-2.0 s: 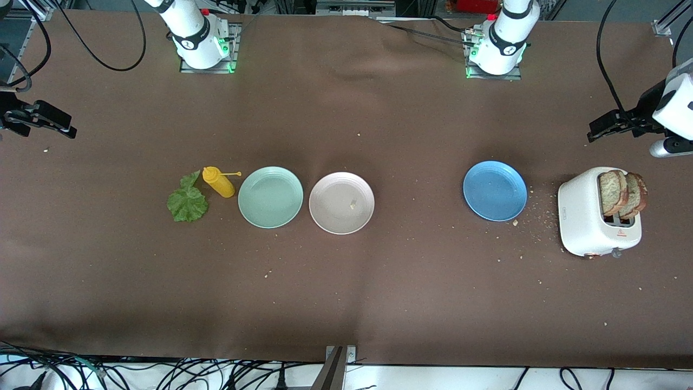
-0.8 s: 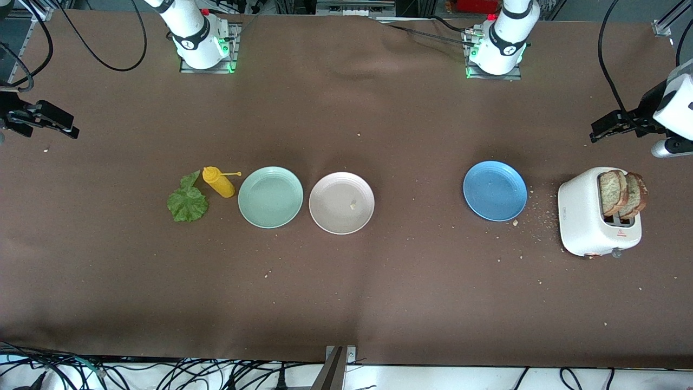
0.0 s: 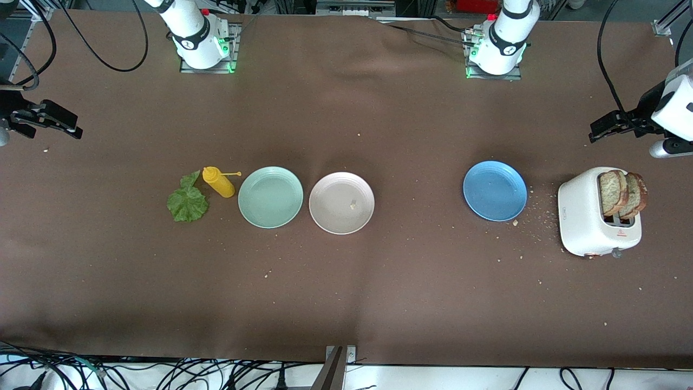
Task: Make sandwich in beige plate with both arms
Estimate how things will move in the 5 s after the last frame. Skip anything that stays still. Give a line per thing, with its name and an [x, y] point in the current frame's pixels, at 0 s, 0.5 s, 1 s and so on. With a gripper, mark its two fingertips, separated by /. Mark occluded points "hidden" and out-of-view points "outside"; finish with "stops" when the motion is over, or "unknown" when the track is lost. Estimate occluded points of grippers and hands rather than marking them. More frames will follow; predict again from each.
robot's left gripper: [592, 138]/[633, 133] [591, 138]/[633, 133] [592, 140]/[634, 135] [591, 141]/[632, 136] [591, 142]/[632, 137] [590, 142]/[631, 137] [590, 142]/[631, 137] [589, 142]/[631, 137] [589, 143]/[631, 138] [589, 143]/[630, 138] [594, 157]/[634, 151]

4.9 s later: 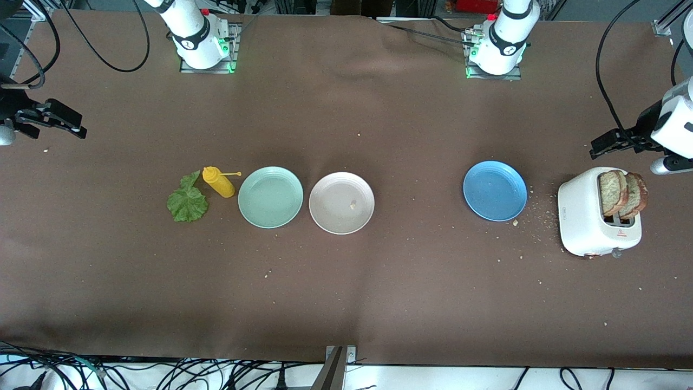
bread slice: [611, 194] [611, 194] [611, 194] [611, 194] [613, 193] [614, 193] [609, 183] [525, 178] [443, 180] [374, 184] [360, 190]
robot's left gripper: [592, 154]/[632, 148] [614, 174]/[652, 169] [601, 187]/[636, 182] [598, 196]/[631, 191] [598, 195]/[614, 193] [609, 194]/[613, 193] [630, 178]/[633, 177] [540, 177]/[542, 177] [437, 174]/[438, 174] [379, 182]/[381, 183] [349, 188]/[351, 188]

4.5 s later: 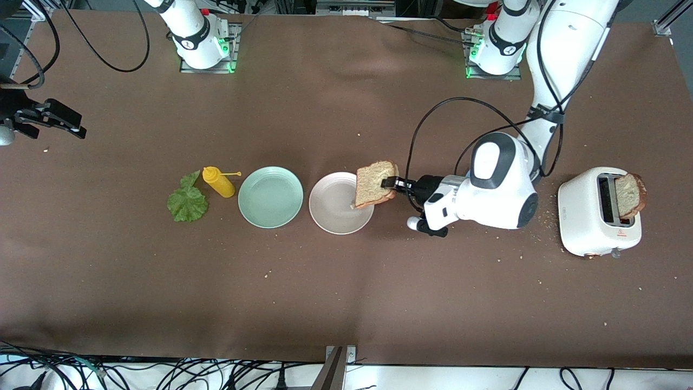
bread slice: [375, 184] [360, 190] [345, 195] [335, 199] [339, 203] [346, 205] [350, 206] stops
robot's left gripper: [380, 182]/[382, 183] [350, 187]/[352, 188] [341, 189]/[343, 190] [341, 197]/[343, 197] [348, 202]/[350, 203] [353, 204]/[361, 205] [356, 207]/[378, 209] [375, 211]/[399, 211] [438, 219]/[466, 218] [504, 209]/[537, 207] [552, 195]/[588, 190]
robot's right gripper: [38, 134]/[82, 134] [38, 134]/[82, 134] [38, 134]/[82, 135] [38, 134]/[82, 135] [38, 134]/[82, 135] [38, 134]/[82, 135] [39, 134]/[82, 135] [48, 135]/[92, 134] [89, 139]/[127, 134] [96, 147]/[133, 142] [99, 162]/[132, 148]

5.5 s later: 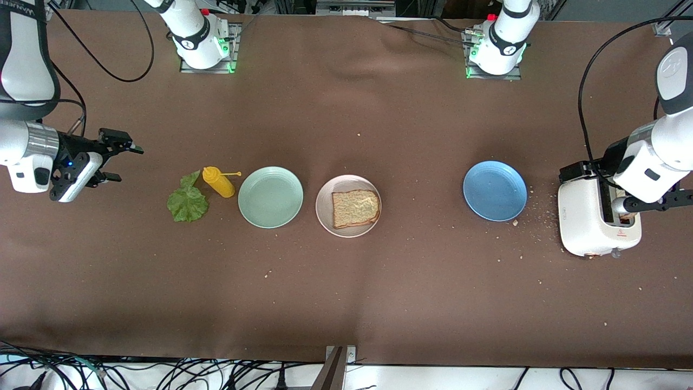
yellow mustard bottle: [219, 181] [219, 181] [219, 181] [219, 181] [219, 181] [214, 183] [208, 186] [223, 195] [243, 200] [260, 192] [278, 188]
robot's left gripper: [561, 179]/[600, 174] [558, 179]/[597, 174] [555, 180]/[593, 175] [553, 180]/[592, 175] [551, 181]/[589, 176] stops
robot's right gripper: [119, 176]/[140, 151] [156, 196]/[164, 165] [183, 201]/[184, 170] [201, 197]/[199, 168] [212, 193]/[207, 165] [224, 185]/[221, 169] [218, 184]/[217, 180] [212, 196]/[212, 193] [251, 206]/[252, 203] [272, 199]/[273, 197] [282, 197]/[283, 194]

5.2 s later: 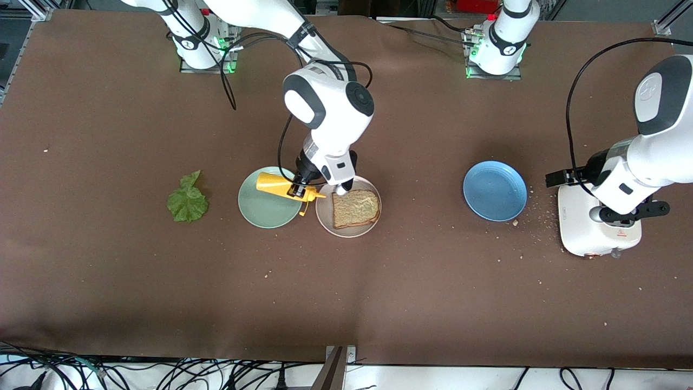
yellow mustard bottle: [285, 187] [293, 185] [292, 185] [273, 189] [257, 193] [256, 202] [232, 201] [214, 189] stops
robot's right gripper: [289, 196]/[289, 193] [297, 192]/[297, 190] [296, 193]/[296, 191] [290, 194]/[290, 192] [261, 202]/[261, 199] [251, 206]/[252, 203] [235, 203]/[235, 200] [215, 185]/[214, 183] [224, 187]/[224, 184] [223, 193]/[220, 179] [191, 202]/[184, 172]

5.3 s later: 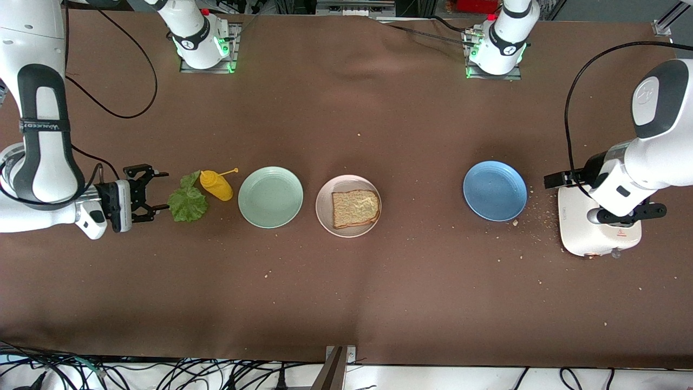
green lettuce leaf: [187, 200] [187, 200] [187, 201] [185, 205] [178, 210] [170, 215] [173, 216] [230, 193] [280, 192] [315, 201] [341, 208]
robot's right gripper: [166, 204]/[166, 175] [158, 212]/[174, 190] [171, 207]/[190, 191] [178, 201]/[186, 196] [170, 204]/[174, 202] [160, 209]/[163, 206] [163, 207]/[168, 204] [228, 185]/[233, 183] [283, 183]/[288, 181] [318, 199]/[321, 199] [346, 203]/[349, 204]

